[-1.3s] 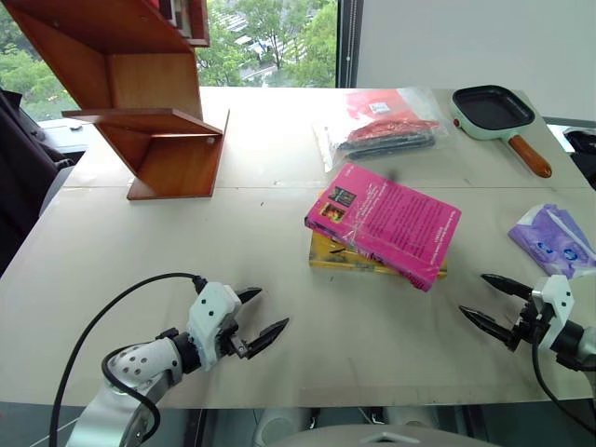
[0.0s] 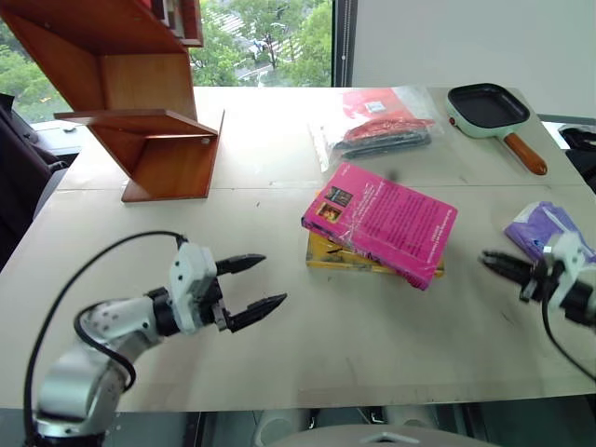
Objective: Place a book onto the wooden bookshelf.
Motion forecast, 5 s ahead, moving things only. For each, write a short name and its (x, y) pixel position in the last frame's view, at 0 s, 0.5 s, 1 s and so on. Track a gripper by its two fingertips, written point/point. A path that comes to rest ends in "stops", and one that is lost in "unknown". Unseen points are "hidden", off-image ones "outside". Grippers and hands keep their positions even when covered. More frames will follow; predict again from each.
pink book: (380, 223) (378, 225) (375, 228) (368, 241) (364, 248) (364, 248) (368, 248) (373, 249) (377, 248) (350, 212) (305, 109)
left gripper: (266, 257)/(287, 295) (254, 235)/(275, 277) (250, 227)/(272, 271) (242, 232)/(264, 274) (240, 245)/(263, 284) (284, 268)/(308, 291) (313, 275)/(326, 272) (341, 279)/(348, 261) (360, 274)/(366, 258) (340, 241)/(347, 232) (276, 147)/(291, 156)
right gripper: (482, 251)/(478, 258) (458, 212)/(455, 216) (425, 201)/(424, 204) (401, 204)/(399, 208) (390, 205)/(389, 210) (446, 200)/(433, 220) (505, 267)/(498, 315) (540, 305)/(540, 376) (536, 298)/(540, 375) (533, 277)/(532, 345) (524, 220)/(513, 271)

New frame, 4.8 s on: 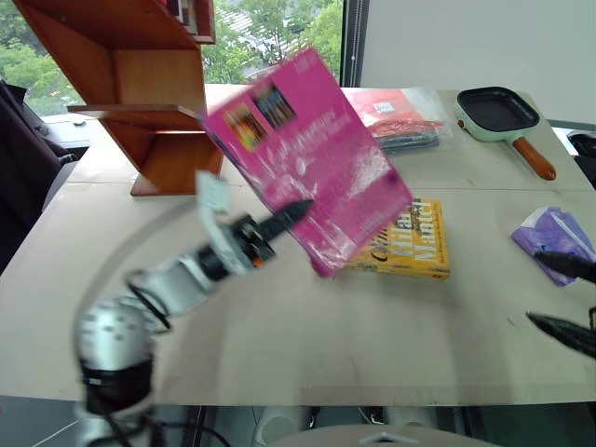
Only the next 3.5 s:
pink book: (308, 160) (278, 55) (177, 51) (153, 78) (136, 83) (120, 89) (117, 93) (120, 96)
left gripper: (303, 201)/(313, 200) (231, 82)/(248, 102) (155, 45)/(161, 71) (136, 67)/(144, 94) (116, 67)/(128, 106) (97, 67)/(111, 117) (109, 124)/(143, 171) (218, 243)/(247, 268)
right gripper: (533, 254)/(526, 314) (510, 172)/(499, 214) (486, 113)/(490, 158) (463, 113)/(466, 153) (457, 120)/(456, 160) (451, 127)/(447, 166) (463, 167)/(452, 202) (483, 236)/(461, 265)

